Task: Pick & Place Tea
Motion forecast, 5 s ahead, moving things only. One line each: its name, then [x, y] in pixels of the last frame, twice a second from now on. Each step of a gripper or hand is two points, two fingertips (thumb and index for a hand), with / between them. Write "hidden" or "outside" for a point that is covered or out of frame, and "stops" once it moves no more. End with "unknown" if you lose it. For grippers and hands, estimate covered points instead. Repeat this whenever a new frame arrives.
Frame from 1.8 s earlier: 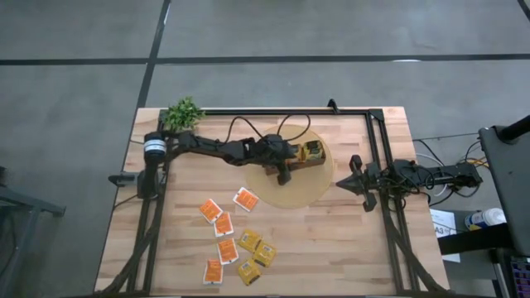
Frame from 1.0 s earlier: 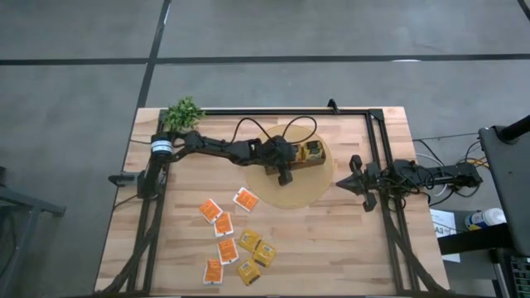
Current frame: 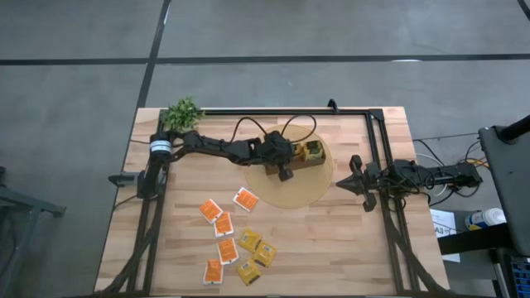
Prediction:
robot's left gripper: [293, 154]/[293, 154] [294, 150]/[294, 151] [293, 148]/[294, 149] [293, 142]/[294, 144] [288, 147]/[289, 150] [271, 158]/[275, 170] [254, 192]/[252, 207] [244, 218]/[239, 234] [254, 233]/[250, 250] [262, 251]/[255, 267] [262, 250]/[255, 265]

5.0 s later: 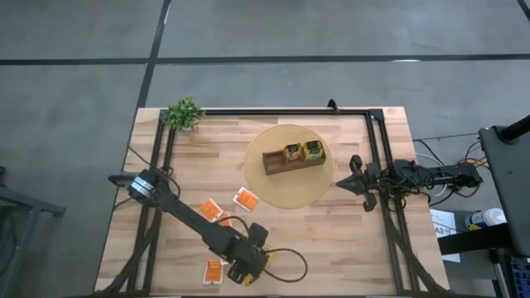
robot's left gripper: [262, 250]/[255, 265] [264, 252]/[256, 267] [266, 256]/[258, 269] [265, 257]/[261, 264] [263, 260]/[262, 260] [258, 259]/[258, 259] [258, 259]/[258, 259] [262, 258]/[257, 266] [264, 255]/[257, 266] [262, 254]/[255, 264] [268, 246]/[262, 256]

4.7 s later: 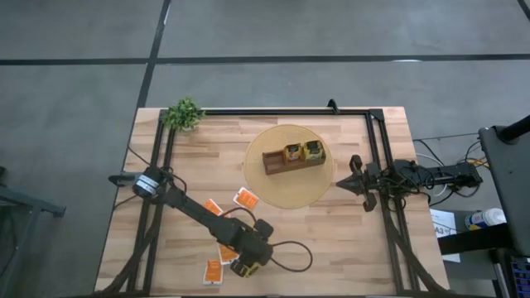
robot's left gripper: [264, 249]/[258, 260] [270, 242]/[264, 252] [279, 235]/[274, 245] [281, 221]/[276, 231] [272, 242]/[267, 253] [276, 239]/[271, 250] [277, 232]/[272, 243] [275, 233]/[270, 243] [275, 237]/[270, 248] stops

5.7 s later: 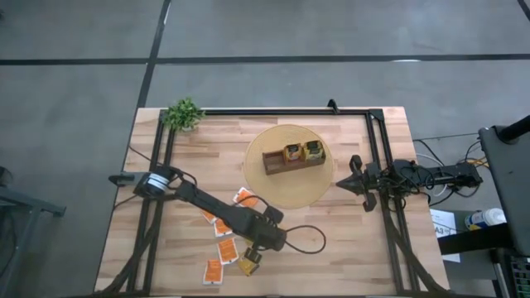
human hand: outside outside outside outside [275, 296]/[265, 296] [279, 296]/[272, 291] [280, 296]/[277, 284] [277, 295]/[276, 278] stops
robot's left gripper: [272, 239]/[272, 239] [272, 233]/[272, 233] [286, 200]/[286, 200] [292, 170]/[292, 170] [289, 148]/[289, 148] [296, 144]/[296, 144] [299, 148]/[299, 148] [297, 147]/[297, 147] stops

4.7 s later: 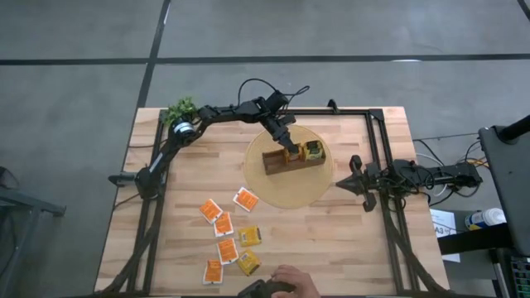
human hand: [273, 295]/[272, 278] [274, 295]/[273, 278] [273, 294]/[273, 277] [272, 294]/[272, 276] [275, 294]/[275, 279] [290, 296]/[286, 294] outside outside outside outside outside
robot's left gripper: [295, 150]/[295, 150] [295, 151]/[295, 151] [296, 150]/[296, 150] [296, 149]/[297, 149] [302, 140]/[302, 140] [307, 142]/[306, 142] [285, 154]/[285, 157] [259, 193]/[258, 197] [258, 213]/[256, 225] [251, 222]/[243, 233] [258, 226]/[247, 233]

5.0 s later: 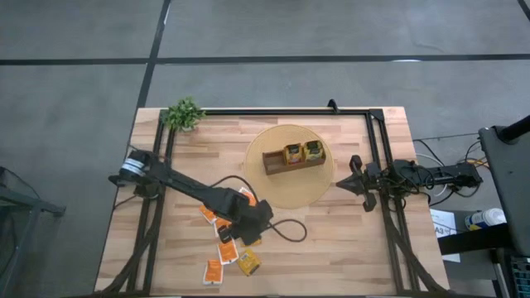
yellow tea bag: [250, 236] hidden hidden hidden hidden hidden [247, 234] [265, 210] [283, 186] [287, 155] [287, 139]
robot's left gripper: [258, 226]/[247, 233] [265, 232]/[253, 238] [263, 230]/[252, 236] [260, 226]/[249, 233] [256, 225]/[246, 232] [254, 229]/[248, 233] [252, 228]/[252, 229] [263, 201]/[263, 201] [284, 176]/[284, 176] [288, 148]/[288, 148] [285, 131]/[285, 131]

